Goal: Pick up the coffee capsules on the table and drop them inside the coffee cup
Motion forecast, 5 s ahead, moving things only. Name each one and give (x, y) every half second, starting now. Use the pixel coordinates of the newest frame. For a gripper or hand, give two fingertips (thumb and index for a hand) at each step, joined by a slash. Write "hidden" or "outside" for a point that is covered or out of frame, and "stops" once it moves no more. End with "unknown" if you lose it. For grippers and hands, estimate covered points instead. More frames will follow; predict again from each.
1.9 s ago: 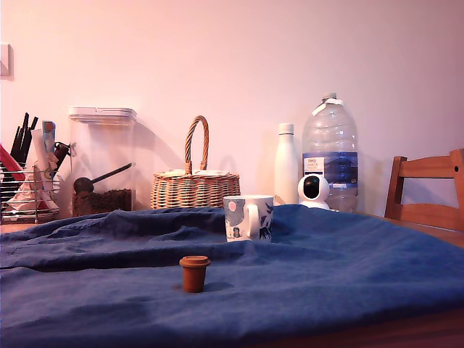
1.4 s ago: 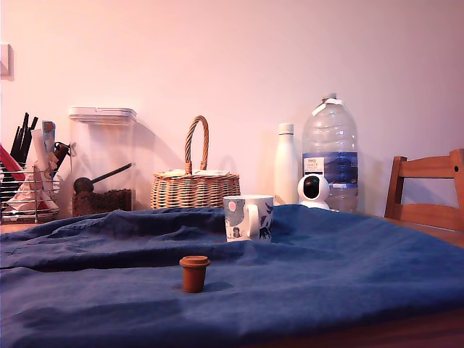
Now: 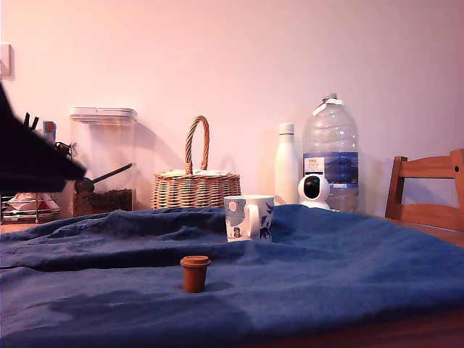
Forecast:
brown coffee capsule: (195, 273) (195, 273) (195, 273) (195, 273) (195, 273) (195, 273) (195, 273) (195, 273) (195, 273) (195, 273) (196, 232)
gripper: (63, 184)/(84, 169) (76, 202)/(94, 195) (102, 228)/(121, 226) (115, 232)/(139, 228) (134, 243)/(159, 240) (161, 260)/(187, 259) (178, 270)/(205, 270) (187, 279)/(213, 282) (196, 282)/(209, 285) (198, 279)/(208, 281) (202, 253)/(211, 254)

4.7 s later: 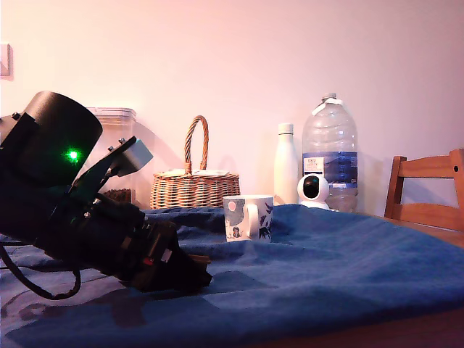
brown coffee capsule: (195, 273) (198, 190) (194, 132) (194, 127) (193, 132) (202, 119) (224, 125) (236, 147) (242, 166) (242, 179) hidden
gripper: (198, 279)/(208, 281) (206, 193)/(215, 193) (198, 128)/(208, 127) (198, 133)/(208, 132) (195, 141)/(205, 139) (205, 126)/(215, 124) (227, 133)/(237, 131) (238, 163)/(247, 161) (243, 183)/(252, 180) (243, 191)/(252, 189) (238, 193)/(257, 188)

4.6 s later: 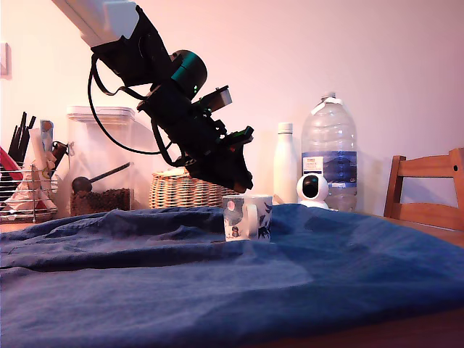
pale green coffee capsule: hidden hidden hidden hidden hidden hidden (400, 306) (262, 243) (143, 235) (116, 241) (110, 242)
human hand: outside outside outside outside outside outside (410, 321)/(377, 238) (278, 244)/(252, 198) (202, 194)/(148, 144) outside outside
gripper: (243, 191)/(252, 189) (237, 193)/(258, 188) (247, 179)/(252, 178) (246, 159)/(246, 159) (220, 128)/(220, 128) (151, 130)/(151, 130) (107, 158)/(107, 158) (66, 169)/(66, 169) (49, 207)/(49, 207) (84, 168)/(84, 168) (88, 162)/(89, 162)

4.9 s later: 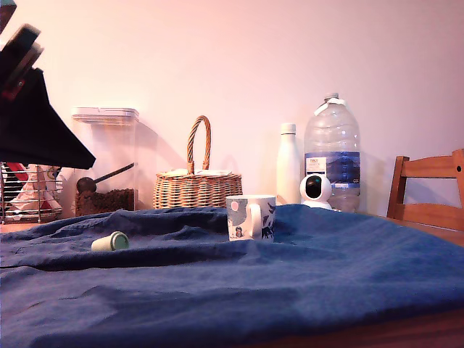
gripper: (91, 161)/(91, 161) (49, 169)/(49, 169) (32, 170)/(32, 170) (24, 170)/(41, 167) (32, 152)/(64, 146) (46, 167)/(78, 162) (59, 188)/(89, 184) (65, 215)/(94, 213) (68, 238)/(97, 236) (83, 232)/(111, 229) (96, 238)/(123, 234)

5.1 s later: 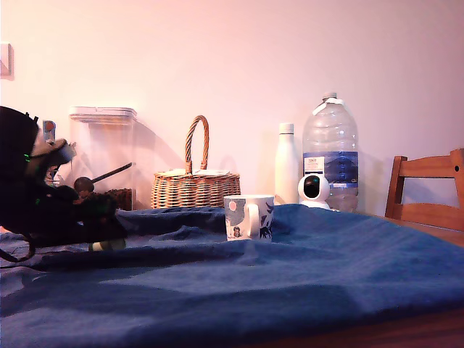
pale green coffee capsule: (110, 242) (110, 242) (110, 240) (119, 215) (135, 174) (149, 142) (160, 146) (177, 138) (204, 137) (229, 151) (240, 173)
gripper: (98, 240)/(125, 236) (98, 251)/(126, 246) (103, 249)/(123, 246) (115, 237)/(133, 233) (138, 170)/(152, 165) (152, 146)/(166, 138) (153, 151)/(167, 144) (181, 140)/(197, 133) (208, 149)/(224, 142) (229, 152)/(246, 146) (242, 176)/(259, 171)

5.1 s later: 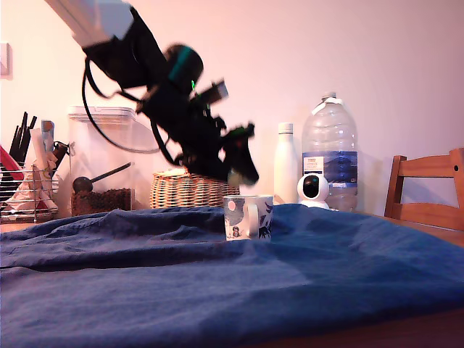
gripper: (241, 184)/(258, 179) (240, 189)/(257, 185) (236, 190)/(260, 184) (239, 190)/(256, 186) (245, 168)/(245, 168) (237, 169)/(237, 169) (202, 137)/(202, 137) (112, 139)/(112, 139) (42, 173)/(42, 172) outside outside

